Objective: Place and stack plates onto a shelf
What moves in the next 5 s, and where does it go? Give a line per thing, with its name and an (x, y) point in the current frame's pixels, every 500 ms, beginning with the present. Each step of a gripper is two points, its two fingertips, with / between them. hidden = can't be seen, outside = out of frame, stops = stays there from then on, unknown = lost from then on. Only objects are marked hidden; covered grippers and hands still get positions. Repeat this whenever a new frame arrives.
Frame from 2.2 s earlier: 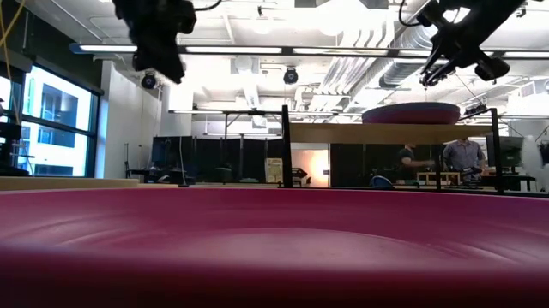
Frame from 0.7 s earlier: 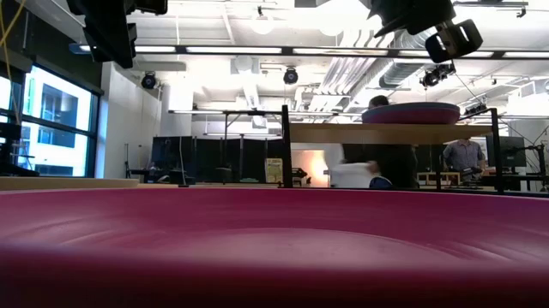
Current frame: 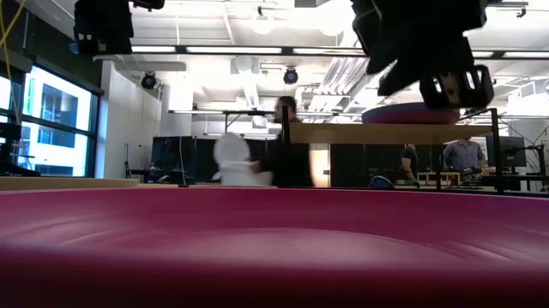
magenta plate: (279, 252) (279, 252) (279, 252) (279, 252) (279, 252) (279, 252) (279, 252) (279, 252) (279, 253) (286, 252) (303, 213)
robot's left gripper: (129, 53)/(129, 40) (134, 56)/(136, 43) (136, 57)/(138, 45) stops
robot's right gripper: (375, 80)/(382, 94) (399, 149)/(406, 160) (395, 157)/(401, 168) (399, 130)/(406, 143) (303, 40)/(311, 53) (355, 135)/(359, 140) (364, 152)/(368, 157) (365, 184)/(369, 187) (375, 217)/(380, 218) (383, 218)/(384, 218) (384, 182)/(384, 182)

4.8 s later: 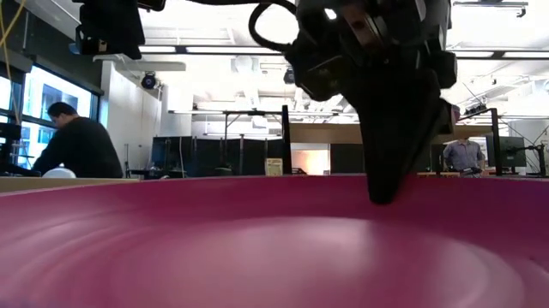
magenta plate: (296, 250) (314, 158) (316, 75) (314, 31) (358, 40) (398, 52) (403, 57) (407, 66) (407, 83) (409, 100) (412, 106)
robot's left gripper: (139, 58)/(142, 47) (139, 58)/(142, 47) (141, 58)/(141, 47) (157, 68)/(156, 59) (168, 76)/(168, 69) (179, 87)/(180, 82) (182, 92)/(184, 88) stops
robot's right gripper: (384, 200)/(384, 200) (387, 150)/(387, 150) (362, 80)/(362, 80) (362, 46)/(362, 46) (406, 38)/(406, 38) (444, 47)/(444, 47) (434, 49)/(434, 49) (450, 61)/(450, 61) (448, 73)/(448, 73) (444, 79)/(450, 79) (436, 76)/(443, 77)

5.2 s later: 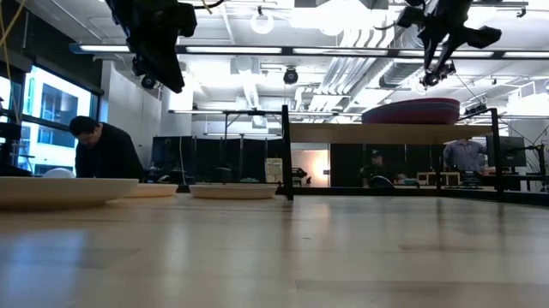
beige plate: (45, 192) (45, 192) (45, 192) (45, 192) (45, 192) (45, 190) (52, 180) (56, 184) (68, 170) (116, 130) (164, 90)
robot's left gripper: (181, 92)/(183, 88) (153, 97)/(156, 92) (137, 97)/(140, 91) (121, 127)/(126, 123) (99, 167)/(104, 168) (86, 188)/(90, 191) (83, 202)/(86, 206) (70, 201)/(70, 202) (60, 165)/(60, 166) (71, 108)/(71, 108) (112, 84)/(112, 84)
robot's right gripper: (426, 70)/(433, 72) (411, 55)/(417, 57) (413, 42)/(420, 45) (409, 45)/(416, 49) (408, 46)/(415, 50) (408, 46)/(414, 50) (406, 46)/(412, 49) (402, 45)/(408, 49) (397, 43)/(403, 47) (391, 40)/(401, 48) (342, 23)/(352, 35)

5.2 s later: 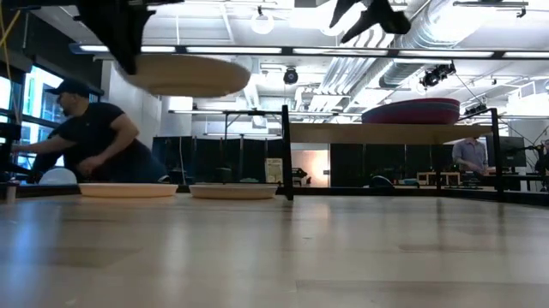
beige plate: (183, 74) (220, 62) (232, 64) (235, 67) (239, 66) (238, 69) (257, 65) (306, 51) (368, 45) (409, 56) (408, 78)
robot's left gripper: (136, 74)/(136, 74) (164, 67)/(164, 67) (177, 70)/(177, 70) (181, 71)/(181, 71) (186, 70)/(186, 70) (179, 77)/(173, 79) (183, 63)/(172, 67) (170, 25)/(163, 26) (166, 15)/(160, 15) stops
robot's right gripper: (330, 31)/(341, 43) (296, 43)/(306, 55) (286, 56)/(297, 67) (280, 68)/(290, 78) (285, 73)/(285, 74) (286, 74)/(286, 74) (297, 67)/(297, 67) (352, 58)/(352, 58) (408, 43)/(408, 43) (461, 51)/(461, 51) (454, 87)/(454, 87)

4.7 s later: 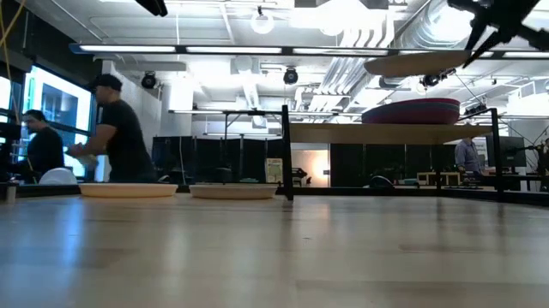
beige plate: (418, 63) (401, 88) (406, 97) (410, 98) (408, 97) (410, 98) (411, 98) stops
robot's right gripper: (458, 68)/(458, 68) (439, 92)/(439, 92) (444, 98)/(444, 98) (450, 98)/(450, 98) (448, 97)/(448, 97) (451, 98)/(452, 98) (450, 98)/(450, 98) (450, 98)/(450, 98) (447, 101)/(447, 101) (446, 101)/(452, 104) (443, 92)/(457, 98)

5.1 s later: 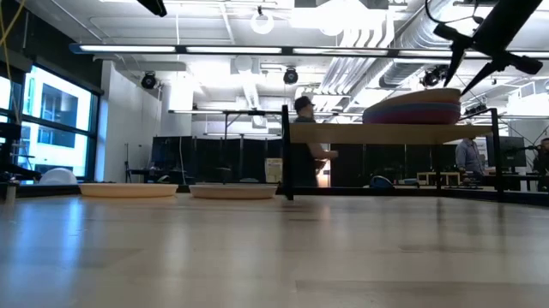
robot's left gripper: (166, 16)/(161, 14) (166, 16)/(161, 14) (166, 16)/(161, 14) (166, 16)/(161, 14) (166, 16)/(161, 14) (167, 14)/(159, 16) (186, 2)/outside (187, 5)/(183, 1) (191, 15)/(191, 13) (198, 22)/(199, 19) (200, 32)/(203, 30)
robot's right gripper: (444, 88)/(458, 95) (443, 91)/(457, 98) (444, 75)/(457, 84) (427, 40)/(434, 53) (392, 32)/(397, 45) (361, 52)/(368, 65) (348, 67)/(358, 77) (360, 88)/(370, 92) (366, 100)/(377, 104) (377, 104)/(387, 106) (380, 105)/(390, 107)

